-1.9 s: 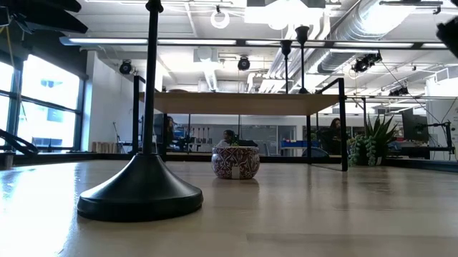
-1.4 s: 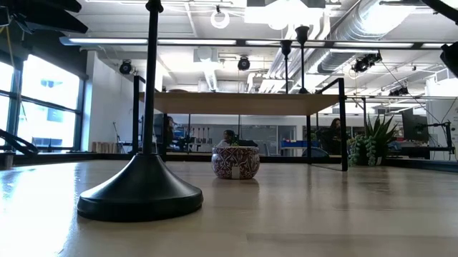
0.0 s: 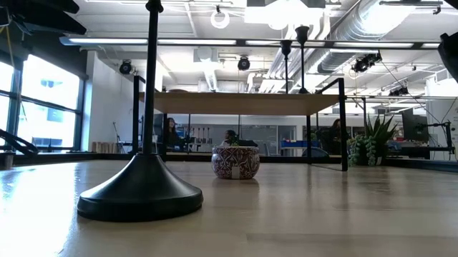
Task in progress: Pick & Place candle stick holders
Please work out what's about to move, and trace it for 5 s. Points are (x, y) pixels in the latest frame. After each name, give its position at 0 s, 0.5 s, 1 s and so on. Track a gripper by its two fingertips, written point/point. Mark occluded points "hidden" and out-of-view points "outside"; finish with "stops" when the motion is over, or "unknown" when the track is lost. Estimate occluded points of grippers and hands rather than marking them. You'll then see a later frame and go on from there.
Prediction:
blue glazed ceramic pot: hidden hidden hidden hidden (451, 156) (418, 61) hidden hidden hidden hidden hidden
robot's left gripper: (95, 19)/(89, 0) (95, 19)/(89, 0) (95, 19)/(89, 0) (95, 19)/(89, 0) (95, 19)/(89, 0) (95, 19)/outside (96, 17)/outside outside outside outside outside
robot's right gripper: outside outside outside outside outside (387, 77)/(388, 119) outside/(328, 40) outside outside outside outside

